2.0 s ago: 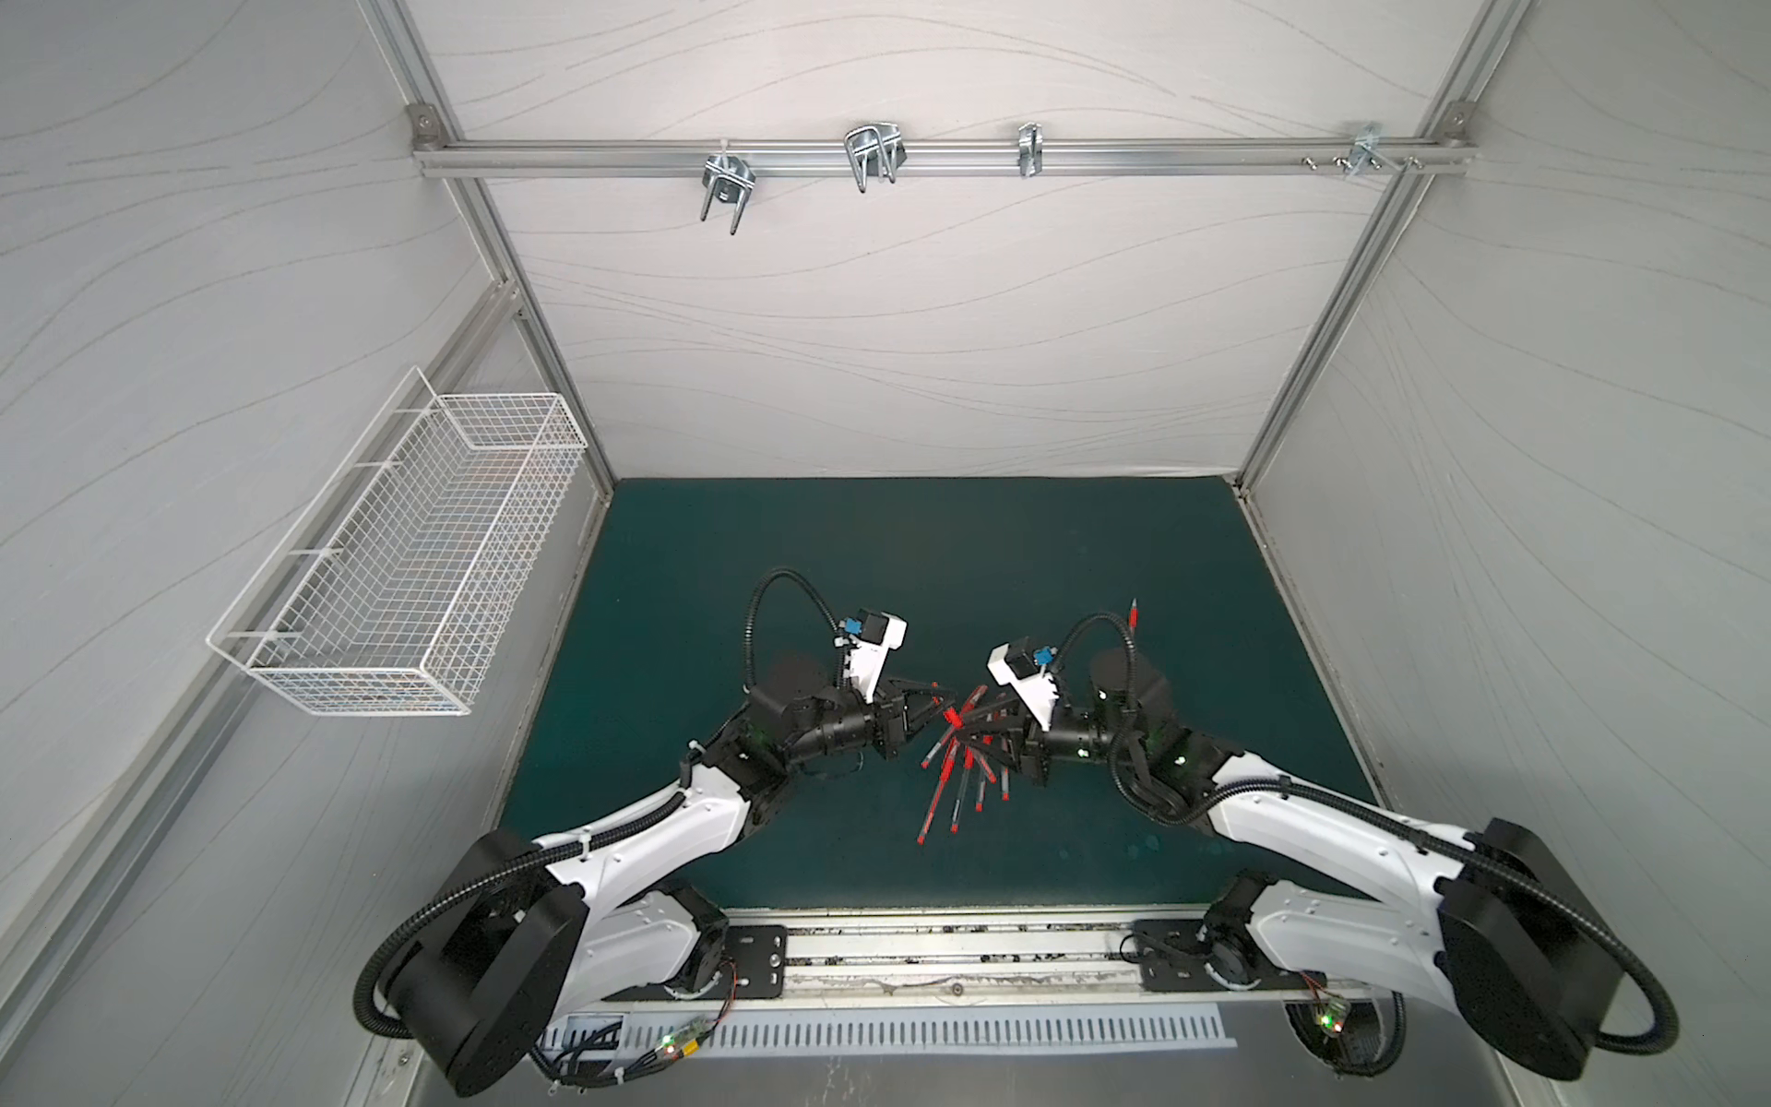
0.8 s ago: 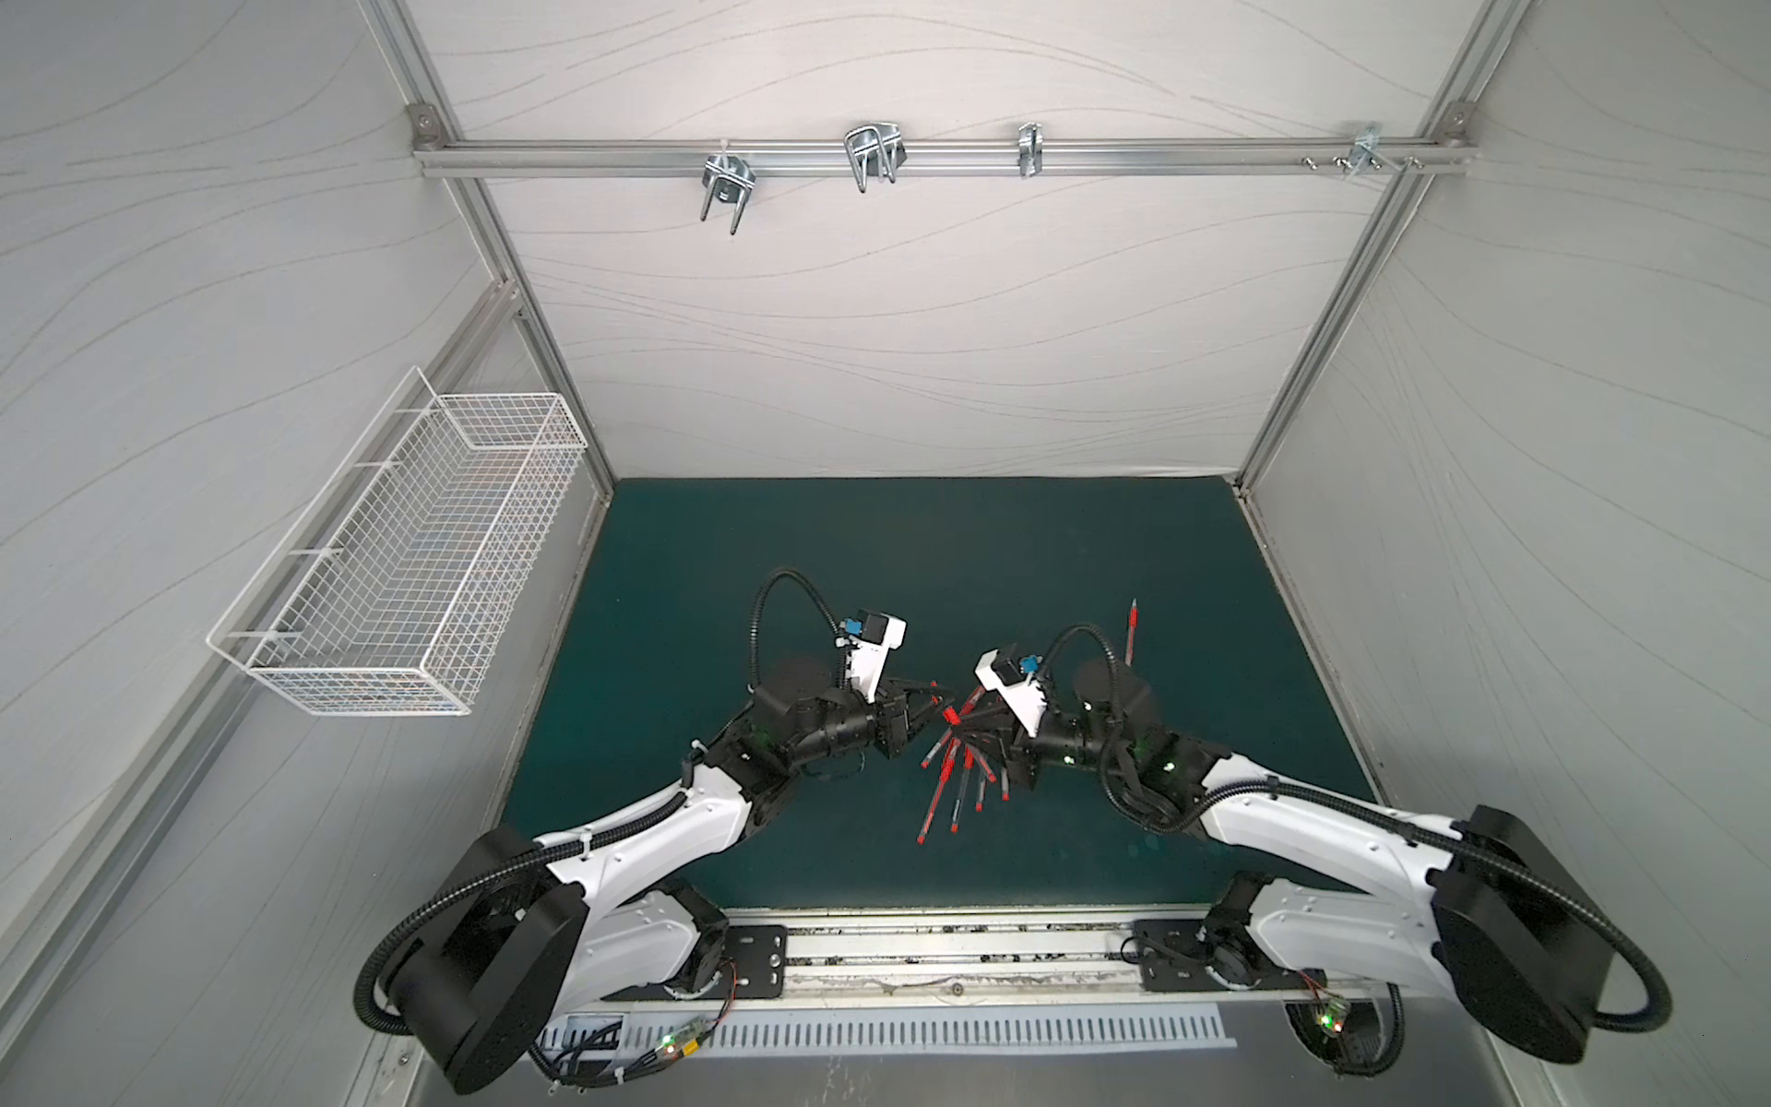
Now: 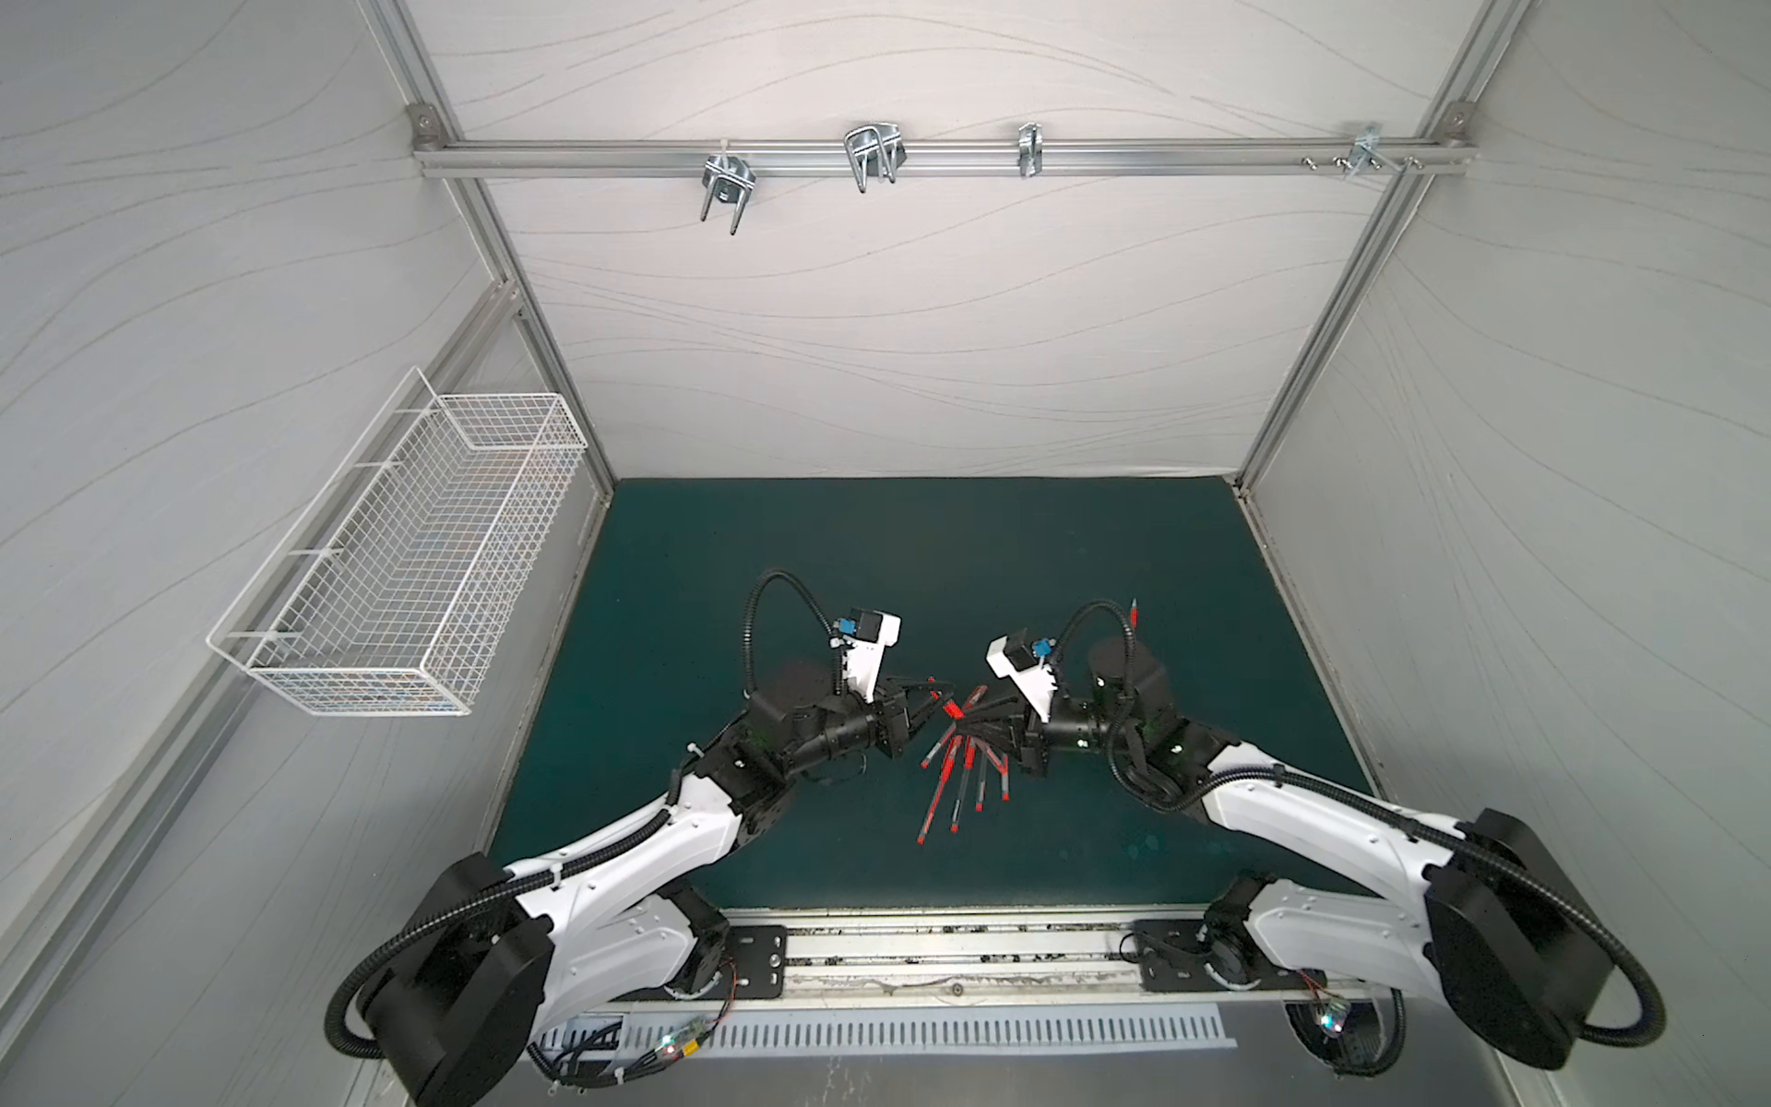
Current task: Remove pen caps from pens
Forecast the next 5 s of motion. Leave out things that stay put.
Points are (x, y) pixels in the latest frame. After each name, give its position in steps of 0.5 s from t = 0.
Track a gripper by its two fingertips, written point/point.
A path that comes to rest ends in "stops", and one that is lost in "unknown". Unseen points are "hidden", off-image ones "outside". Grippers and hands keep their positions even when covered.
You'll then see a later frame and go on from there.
translucent red pen cap: (938, 695) (924, 692) (926, 690) (916, 691) (913, 692) (904, 690) (904, 689) (898, 691) (896, 694) (907, 697) (920, 700)
left gripper: (941, 689)/(938, 700) (930, 686)/(927, 697) (932, 684)/(929, 695) (922, 686)/(919, 697) (919, 686)/(916, 697) (910, 684)/(907, 695) (910, 684)/(907, 695) (904, 686)/(901, 697) (902, 689)/(899, 700) (912, 691)/(910, 702) (925, 694)/(923, 705)

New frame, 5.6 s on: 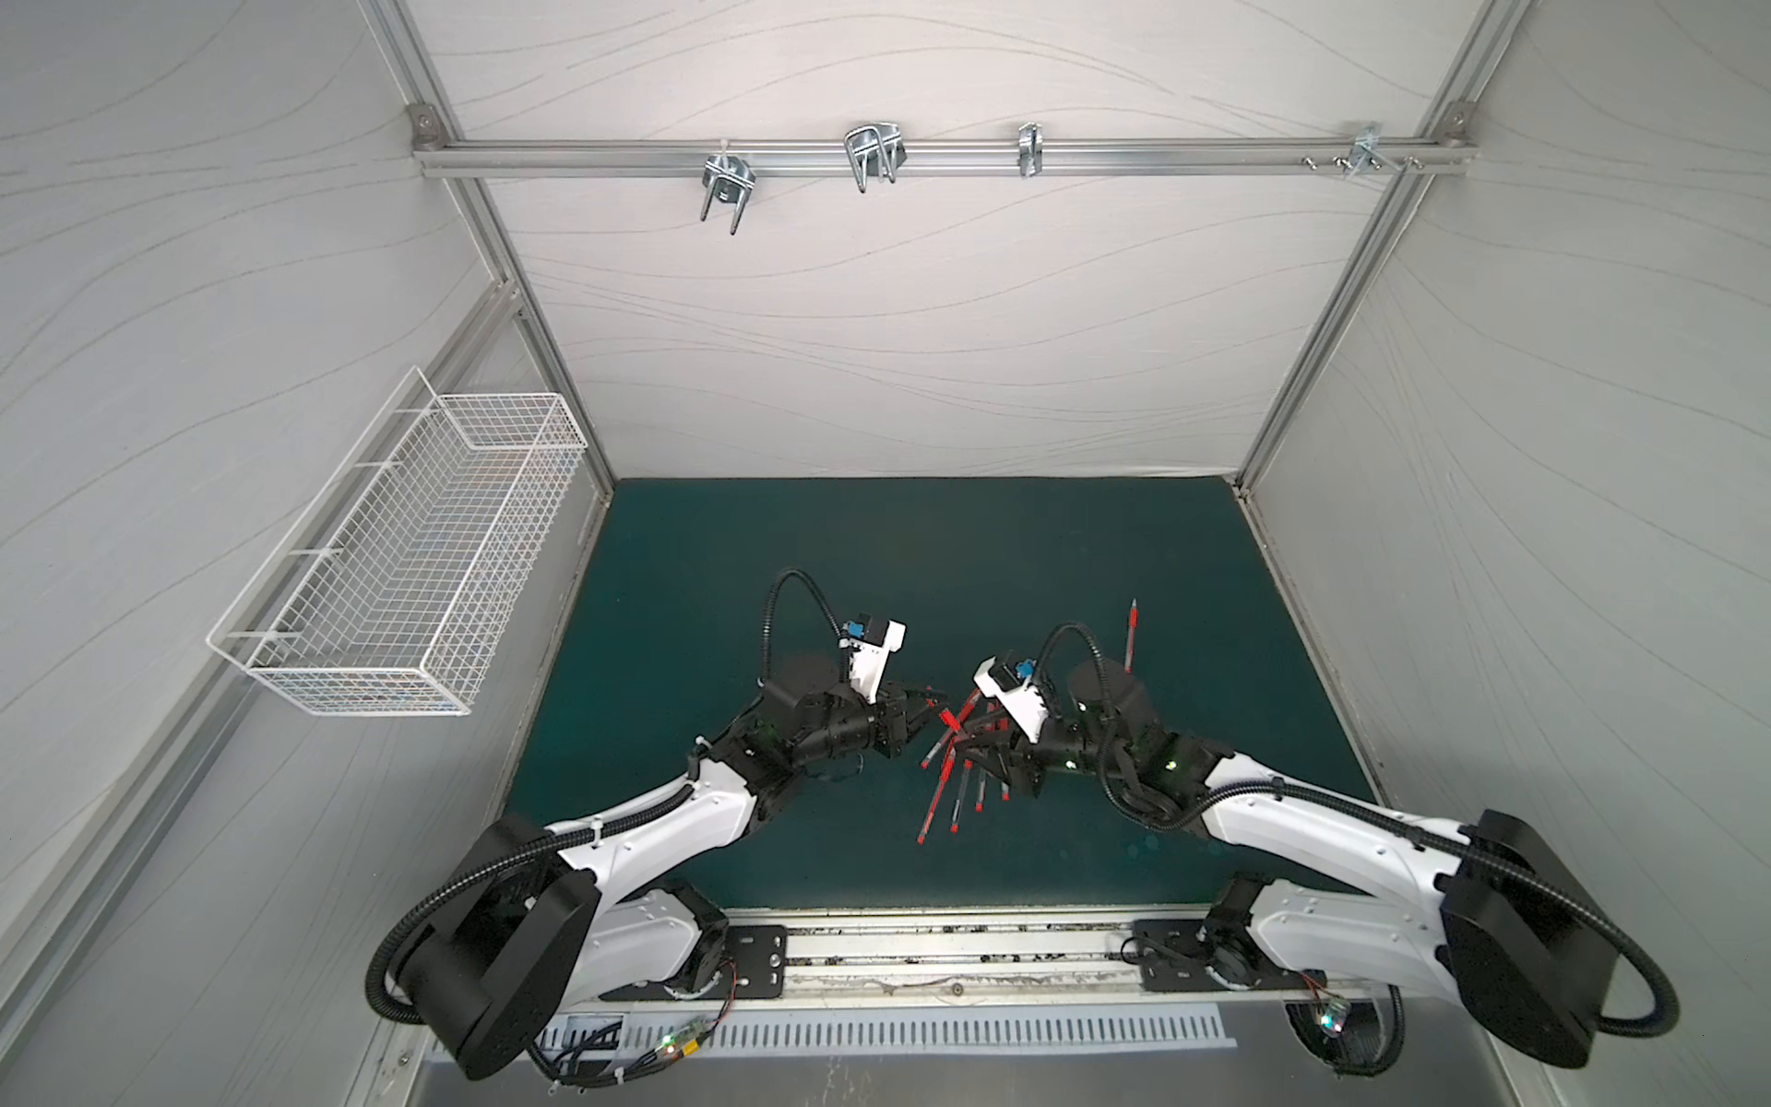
red pen: (969, 750) (970, 752) (965, 746) (956, 735) (955, 734) (979, 724) (1047, 693) (1118, 691) (1160, 708) stops
translucent red pen cap: (935, 703) (939, 705) (931, 701) (915, 694) (901, 685) (883, 675) hidden hidden hidden hidden hidden
left gripper: (941, 697)/(938, 708) (944, 699)/(942, 710) (936, 695)/(934, 706) (920, 686)/(918, 697) (907, 680)/(904, 691) (873, 672)/(869, 683) (834, 678)/(829, 687) (815, 690)/(808, 697) (815, 702)/(805, 708) (823, 705)/(801, 713) (850, 685)/(818, 704)
right gripper: (957, 731)/(963, 742) (959, 732)/(965, 743) (951, 727)/(957, 738) (939, 717)/(945, 728) (939, 717)/(944, 728) (967, 710)/(969, 720) (1045, 692)/(1040, 701) (1120, 694)/(1110, 700) (1162, 707)/(1151, 710) (1165, 710)/(1149, 708) (1169, 692)/(1147, 685)

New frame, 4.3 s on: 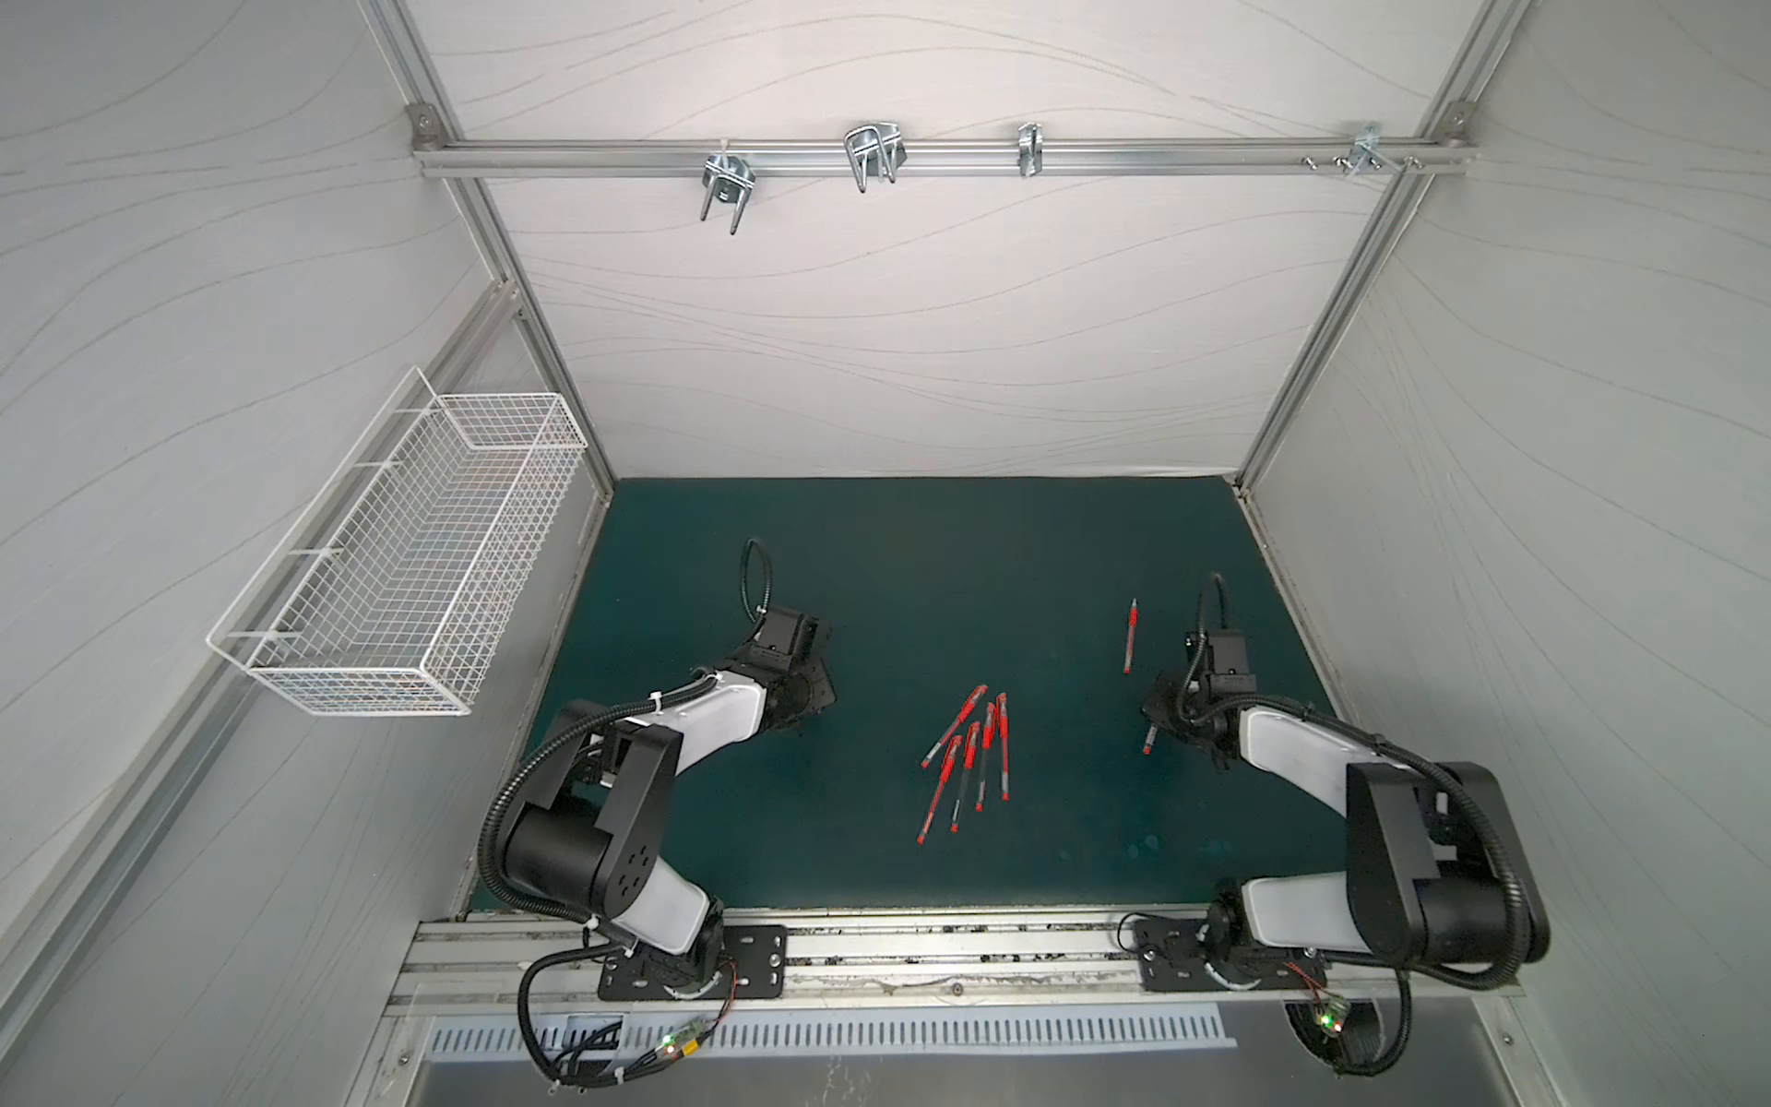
red pen: (1005, 747) (1005, 747) (1005, 747) (1005, 747) (1005, 747) (1005, 747) (1007, 747) (1013, 744) (1032, 711) (1032, 631) (993, 666)
translucent red pen cap: (1002, 703) (1002, 703) (1002, 703) (1002, 703) (1002, 703) (1002, 703) (1002, 703) (1002, 700) (1021, 667) (1018, 576) (970, 615)
left gripper: (816, 706)/(805, 711) (833, 703)/(794, 717) (875, 668)/(854, 693) (924, 693)/(910, 722) (943, 708)/(931, 739) (941, 715)/(928, 748) (938, 717)/(924, 750) (933, 714)/(919, 747) (930, 700)/(916, 733) (974, 620)/(949, 656) (965, 648)/(940, 684)
right gripper: (1162, 708)/(1151, 711) (1170, 711)/(1146, 703) (1157, 674)/(1139, 671) (1080, 707)/(1066, 726) (1038, 730)/(1022, 750) (1019, 747)/(996, 755) (1013, 756)/(1002, 758) (1018, 756)/(1007, 761) (1040, 725)/(1032, 733) (1035, 656)/(1038, 667) (996, 679)/(999, 690)

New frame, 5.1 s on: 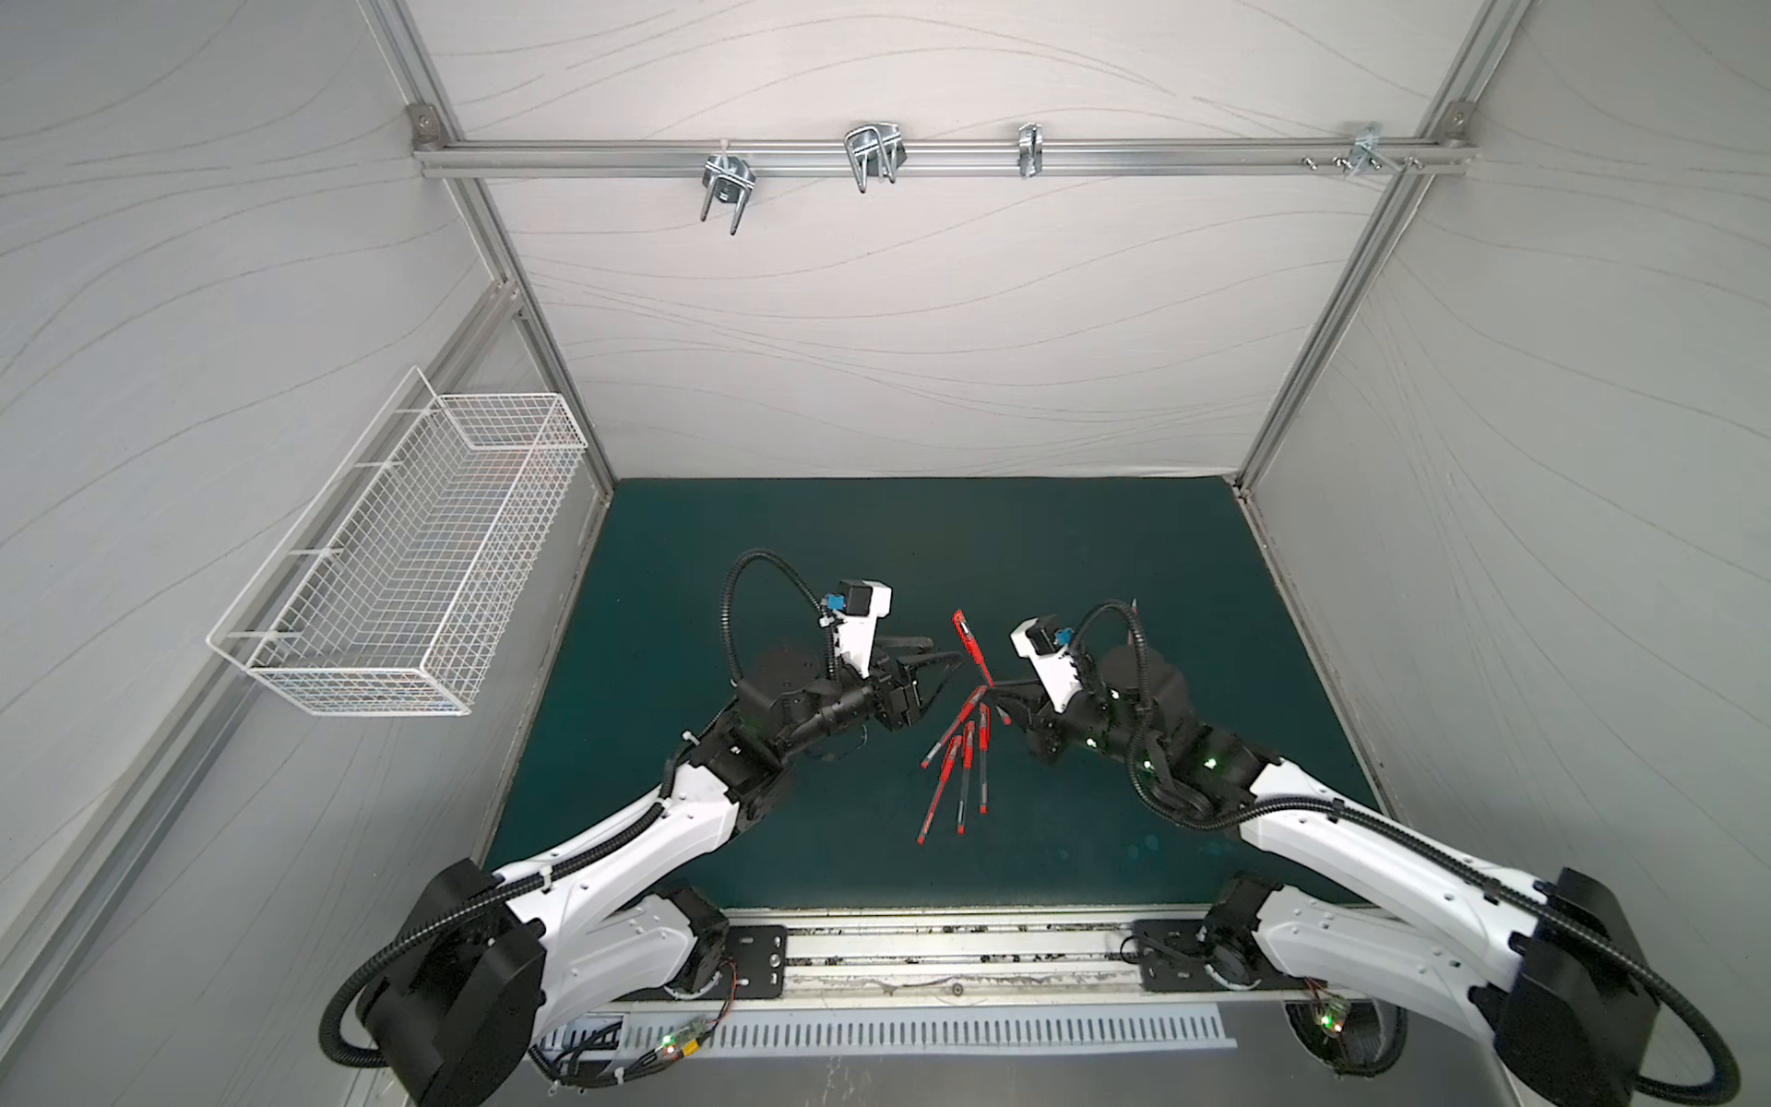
red pen: (985, 673) (977, 678) (966, 692) (963, 704) (963, 707) (967, 711) (975, 718) (977, 727) (977, 731) (974, 731) (965, 721)
translucent red pen cap: (960, 623) (946, 625) (930, 642) (926, 655) (925, 659) (936, 664) (952, 678) (957, 687) (957, 689) (955, 689) (936, 678)
right gripper: (988, 684)/(991, 695) (980, 686)/(982, 697) (969, 697)/(971, 708) (962, 704)/(966, 715) (961, 709)/(966, 720) (968, 711)/(971, 723) (977, 709)/(980, 722) (976, 715)/(979, 726) (974, 717)/(977, 728) (971, 717)/(974, 728) (957, 705)/(960, 716)

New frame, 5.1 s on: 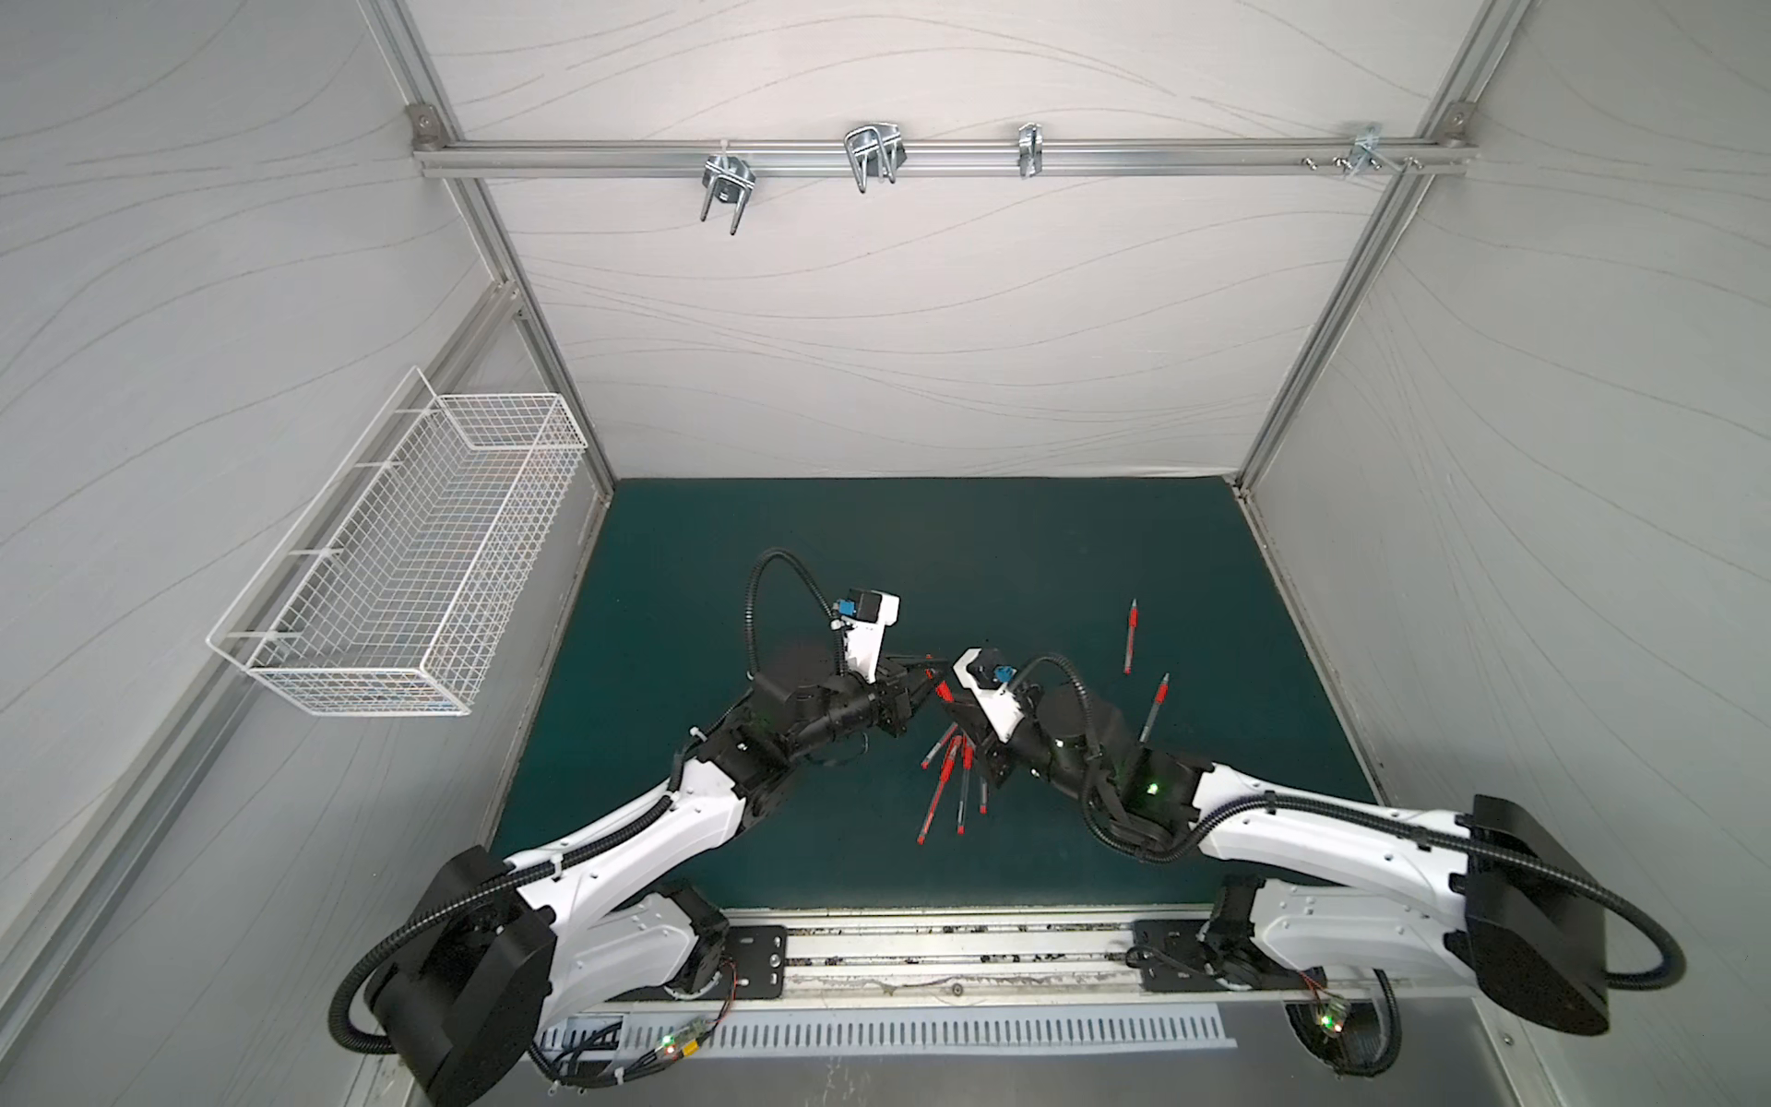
red pen: (963, 720) (962, 724) (966, 736) (999, 697) (1066, 690) (1107, 687) stops
translucent red pen cap: (933, 675) (916, 661) (896, 639) (863, 645) (839, 678) (823, 697) (819, 697) (819, 697) hidden hidden hidden
left gripper: (941, 667)/(938, 678) (925, 654)/(922, 665) (905, 634)/(902, 645) (869, 639)/(863, 650) (846, 669)/(839, 676) (832, 688)/(821, 693) (830, 692)/(814, 697) (844, 667)/(814, 684) (887, 661)/(870, 695) (896, 711)/(876, 748) (898, 746)/(876, 780)
right gripper: (955, 703)/(957, 714) (951, 708)/(957, 719) (955, 722)/(960, 733) (993, 689)/(996, 700) (1066, 689)/(1060, 695) (1110, 689)/(1099, 692) (1110, 689)/(1099, 692) (1126, 684)/(1099, 678) (1078, 686)/(1073, 690) (1017, 721)/(1022, 748) (998, 762)/(974, 770)

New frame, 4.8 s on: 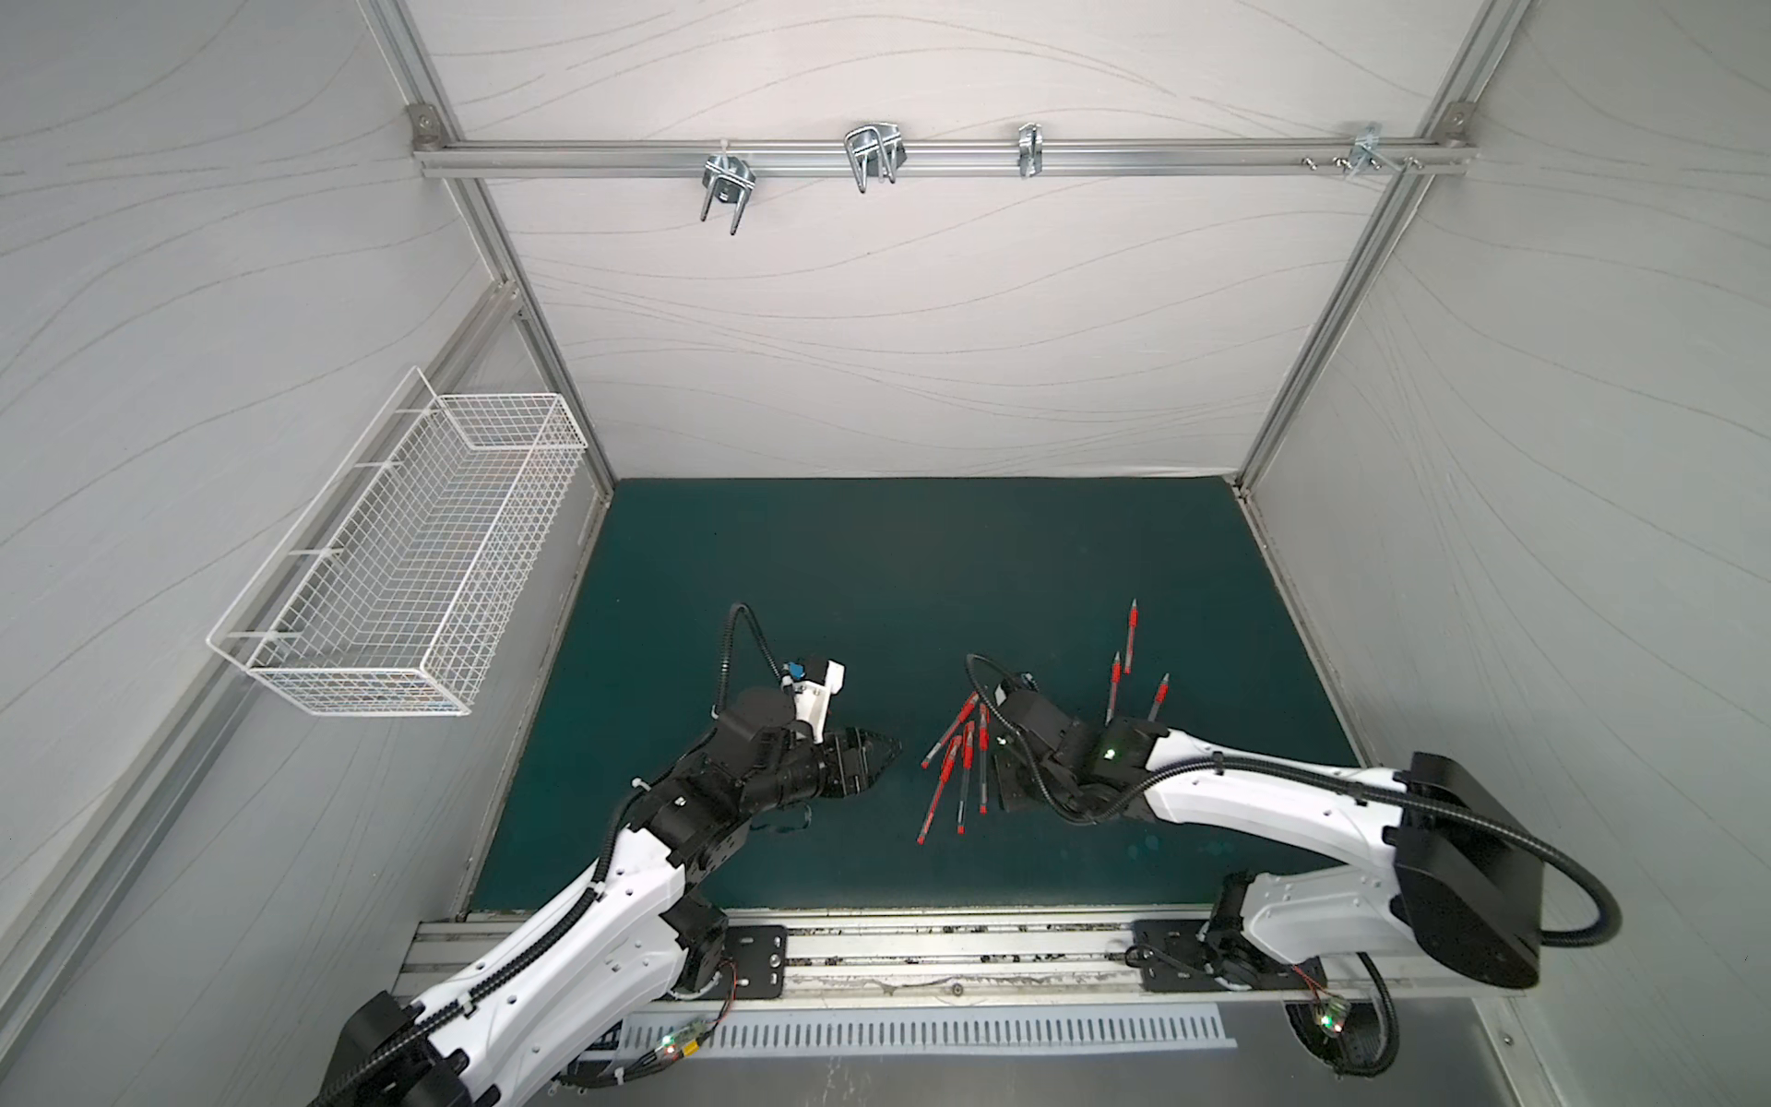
red pen: (985, 756) (985, 756) (988, 755) (993, 754) (999, 753) (1036, 713) (1054, 648) (1016, 671) (1000, 682) (981, 700) (972, 710)
left gripper: (899, 744)/(877, 778) (896, 747)/(875, 783) (896, 746)/(874, 782) (895, 751)/(873, 787) (894, 756)/(872, 792) (909, 711)/(887, 747) (939, 633)/(916, 670) (941, 643)/(916, 681) (944, 647)/(919, 685) (955, 657)/(931, 693) (957, 662)/(938, 695)
right gripper: (999, 756)/(977, 767) (995, 770)/(972, 775) (993, 771)/(980, 774) (1000, 769)/(988, 773) (1007, 767)/(996, 772) (1040, 726)/(1032, 733) (1053, 655)/(1054, 669) (1013, 674)/(1018, 687) (998, 684)/(1003, 695) (980, 699)/(986, 710) (969, 707)/(975, 718)

